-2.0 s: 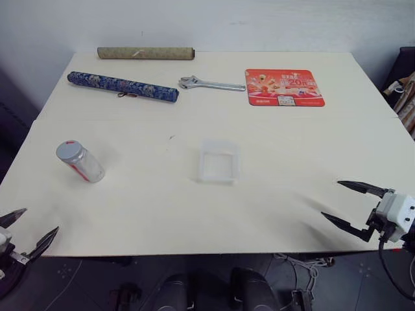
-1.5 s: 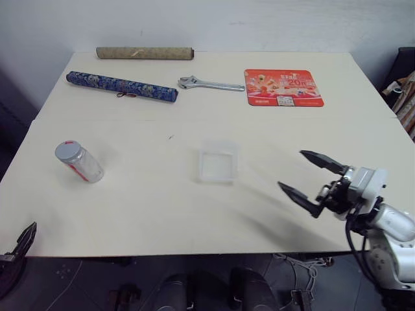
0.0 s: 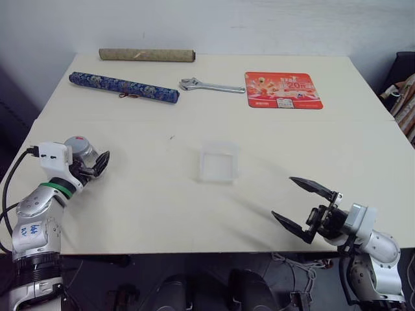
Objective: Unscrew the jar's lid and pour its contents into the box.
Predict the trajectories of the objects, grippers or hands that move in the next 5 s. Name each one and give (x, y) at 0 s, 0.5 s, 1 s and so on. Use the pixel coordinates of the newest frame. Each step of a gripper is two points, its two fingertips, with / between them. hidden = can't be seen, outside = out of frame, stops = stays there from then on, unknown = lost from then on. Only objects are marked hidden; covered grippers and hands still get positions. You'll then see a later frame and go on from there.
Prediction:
silver jar: (88, 160) (131, 167) (175, 174) (188, 175) (195, 174) (201, 178) (196, 168) (196, 159) (200, 162) stops
gray lid with red mark: (77, 146) (123, 150) (169, 154) (185, 155) (192, 155) (200, 160) (193, 147) (194, 139) (199, 142) stops
left gripper: (77, 147)/(109, 151) (131, 153)/(152, 164) (185, 158)/(195, 176) (201, 160)/(209, 180) (209, 161)/(215, 181) (217, 168)/(220, 189) (216, 151)/(211, 179) (206, 144)/(212, 167) (213, 148)/(220, 168) stops
right gripper: (289, 178)/(271, 211) (247, 153)/(231, 188) (204, 129)/(191, 166) (190, 129)/(179, 160) (185, 139)/(176, 163) (184, 146)/(185, 175) (196, 132)/(201, 176) (197, 118)/(187, 155) (189, 116)/(179, 152) (198, 118)/(189, 154) (211, 123)/(205, 157)

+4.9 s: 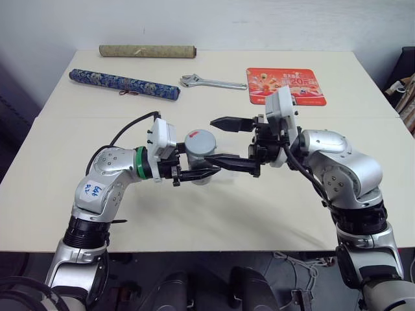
silver jar: (200, 163) (200, 163) (201, 165) (202, 168) (202, 168) (185, 151) (177, 129) (200, 106) (222, 102) (205, 107) (149, 116)
gray lid with red mark: (200, 143) (200, 144) (200, 145) (201, 148) (212, 121) (281, 158) (325, 181) (330, 184) (332, 186) (331, 184) (325, 181)
small brown pellet: hidden hidden hidden hidden hidden hidden hidden hidden (235, 159) (234, 172) (230, 172)
small brown pellet: hidden hidden hidden hidden hidden hidden hidden hidden hidden (227, 139) (220, 148)
left gripper: (215, 149)/(221, 169) (215, 149)/(222, 170) (215, 151)/(220, 172) (217, 154)/(221, 175) (217, 154)/(221, 176) (201, 136)/(206, 157) (188, 117)/(196, 135) (205, 106)/(215, 102) (231, 109)/(241, 97) (212, 111)/(226, 105) (144, 110)/(167, 111)
right gripper: (210, 123)/(204, 157) (216, 122)/(212, 157) (195, 124)/(190, 161) (189, 130)/(185, 157) (207, 101)/(204, 115) (289, 140)/(273, 152) (331, 166)/(310, 183) (322, 172)/(301, 194) (320, 175)/(298, 196) (312, 173)/(290, 196) (295, 169)/(277, 200)

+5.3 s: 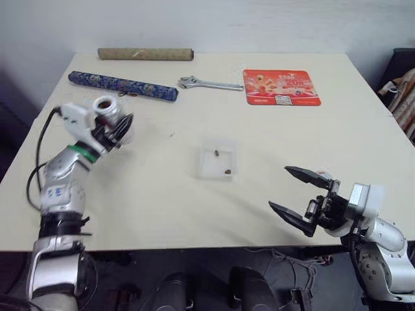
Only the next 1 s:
silver jar: (115, 121) (93, 157) (91, 160)
gray lid with red mark: (322, 178) (330, 186) (327, 184)
left gripper: (104, 109)/(132, 114) (80, 145)/(108, 147) (77, 172)/(105, 175)
right gripper: (285, 167)/(268, 201) (272, 161)/(258, 198) (300, 179)/(282, 212)

